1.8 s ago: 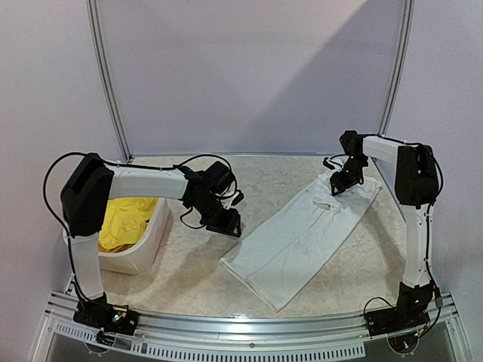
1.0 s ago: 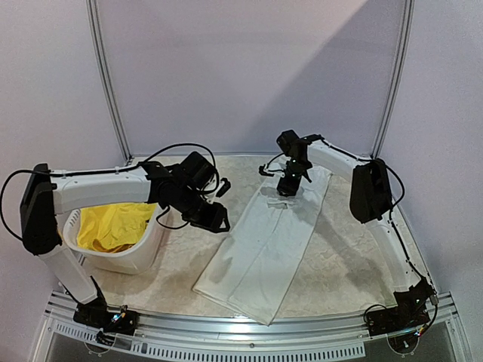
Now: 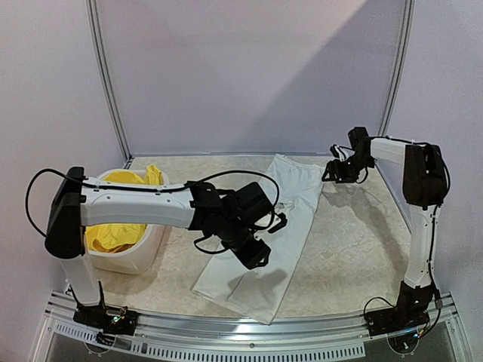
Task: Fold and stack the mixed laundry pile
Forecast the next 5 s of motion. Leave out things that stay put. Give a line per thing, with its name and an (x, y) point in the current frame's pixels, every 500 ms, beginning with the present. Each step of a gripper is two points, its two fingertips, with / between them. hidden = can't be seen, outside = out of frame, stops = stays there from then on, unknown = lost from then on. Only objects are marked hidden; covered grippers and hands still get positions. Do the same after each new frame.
robot's left gripper: (256, 254)/(266, 264) (258, 257)/(267, 267) (263, 262)/(272, 272) (283, 270)/(292, 281) (300, 279)/(303, 282) (335, 278)/(335, 278) (278, 215)/(290, 227) (211, 279)/(225, 284) (216, 282)/(228, 283) (218, 287)/(227, 288) (221, 290)/(226, 290)
robot's right gripper: (321, 180)/(334, 181) (313, 183)/(319, 186) (313, 177)/(315, 178) (316, 178)/(328, 182) (340, 170)/(353, 172) (361, 181)/(374, 180) (364, 210)/(372, 195) (320, 295)/(313, 276) (304, 314)/(293, 301) (295, 314)/(286, 303) (299, 314)/(291, 305)

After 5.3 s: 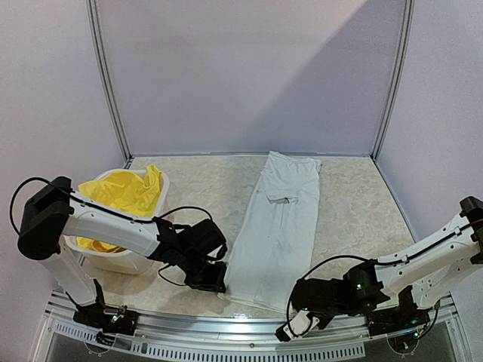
white t-shirt: (275, 235) (276, 235) (284, 212) (284, 207) (285, 203) stops
robot's left gripper: (224, 292)/(224, 292) (225, 290)/(225, 290) (245, 246)/(245, 246) (254, 196)/(254, 196) (258, 194)/(258, 194) (267, 186)/(267, 186) (263, 183)/(263, 183) (253, 179)/(261, 178) (257, 189)/(262, 199) (258, 229)/(257, 239) (257, 235)/(257, 235)
robot's right gripper: (299, 313)/(294, 308) (304, 307)/(304, 306) (322, 255)/(321, 254) (322, 210)/(323, 209) (319, 195)/(319, 194) (322, 193)/(322, 193) (318, 190)/(318, 189) (321, 192)/(327, 177) (315, 211)/(320, 199) (313, 224)/(317, 213) (318, 225)/(322, 213)

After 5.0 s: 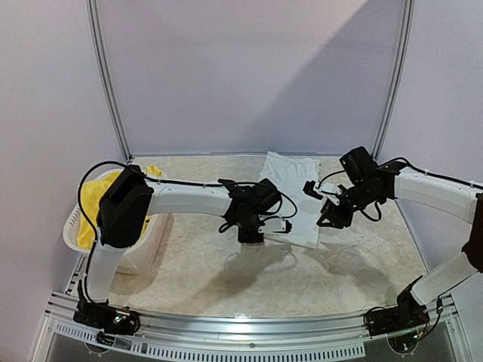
white t-shirt: (285, 201) (291, 228) (291, 228) (290, 228) (287, 222) (283, 215) (278, 217) (277, 211) stops
robot's left gripper: (257, 235)/(257, 235) (280, 281)/(280, 281) (280, 279)/(280, 279) (280, 277)/(280, 277) (273, 267)/(273, 267) (261, 216)/(261, 216) (252, 193)/(252, 193) (253, 180)/(253, 180) (239, 170)/(249, 173) (225, 185)/(239, 185) (234, 206)/(243, 206)
robot's right gripper: (318, 225)/(322, 213) (341, 269)/(340, 253) (346, 286)/(342, 272) (337, 280)/(333, 267) (332, 246)/(332, 245) (328, 219)/(328, 217) (317, 196)/(318, 195) (309, 184)/(310, 184) (309, 180)/(316, 173) (314, 191)/(325, 190) (301, 206)/(311, 209)

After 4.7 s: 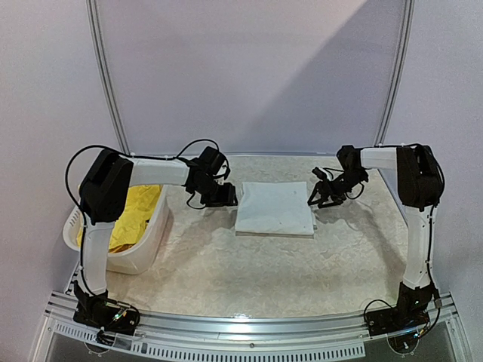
white t-shirt: (275, 209) (275, 209) (282, 205) (320, 183) (342, 173) (352, 167) stops
robot's left gripper: (224, 205)/(237, 204) (237, 206)/(244, 205) (232, 210)/(242, 210) (221, 199)/(233, 200) (222, 207)/(233, 210) (221, 213)/(232, 216) (217, 208)/(229, 212) (185, 154)/(215, 165) (153, 154)/(182, 168) (127, 171)/(153, 180) (138, 187)/(156, 192)
robot's right gripper: (309, 204)/(319, 207) (296, 207)/(303, 211) (298, 208)/(299, 208) (336, 178)/(337, 178) (362, 170)/(363, 170) (369, 162)/(371, 162) (366, 163)/(380, 160) (370, 136)/(390, 133) (367, 168)/(386, 165) (337, 170)/(354, 158) (336, 194)/(347, 174)

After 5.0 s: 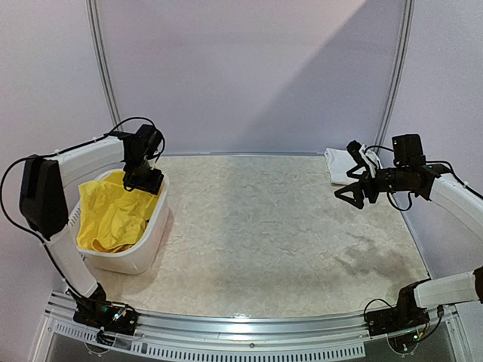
yellow shorts: (118, 211) (134, 175) (193, 147) (293, 182) (325, 258) (322, 268) (320, 277) (320, 279) (322, 276) (317, 250) (299, 250)
robot's left gripper: (138, 187)/(156, 192) (142, 159)/(142, 159) (179, 46)/(179, 46) (276, 106)/(287, 113) (245, 167)/(262, 176) (244, 207)/(261, 206) (267, 228)/(282, 224) (272, 231)/(287, 227) (300, 221)/(300, 221) (309, 147)/(309, 147) (263, 173)/(279, 179)
robot's right gripper: (336, 194)/(347, 174) (336, 199)/(346, 179) (334, 202)/(344, 181) (365, 176)/(383, 164) (365, 172)/(377, 153) (327, 185)/(340, 175) (330, 276)/(325, 253) (335, 249)/(332, 222) (340, 216)/(346, 195) (339, 191)/(347, 171) (336, 190)/(344, 171)

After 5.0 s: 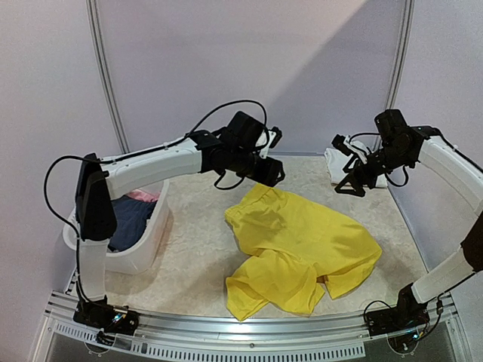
yellow shorts: (299, 250) (299, 250) (299, 250) (299, 249) (295, 237) (297, 196) (312, 161) (327, 162) (331, 178) (333, 186) (332, 186)
robot's left gripper: (267, 171)/(284, 177) (222, 216)/(239, 219) (207, 204)/(224, 205) (211, 195)/(228, 199) (223, 170)/(238, 176) (215, 154)/(230, 161) (261, 189)/(273, 201) (303, 227)/(311, 244) (323, 246)/(330, 263) (339, 246)/(347, 262) (340, 255)/(340, 255)
robot's right gripper: (336, 190)/(345, 171) (306, 196)/(314, 182) (269, 188)/(278, 173) (266, 193)/(269, 188) (270, 175)/(271, 174) (308, 90)/(309, 89) (333, 106)/(334, 105) (345, 61)/(347, 62) (358, 100)/(359, 100) (362, 115)/(364, 115) (365, 116)/(367, 116)

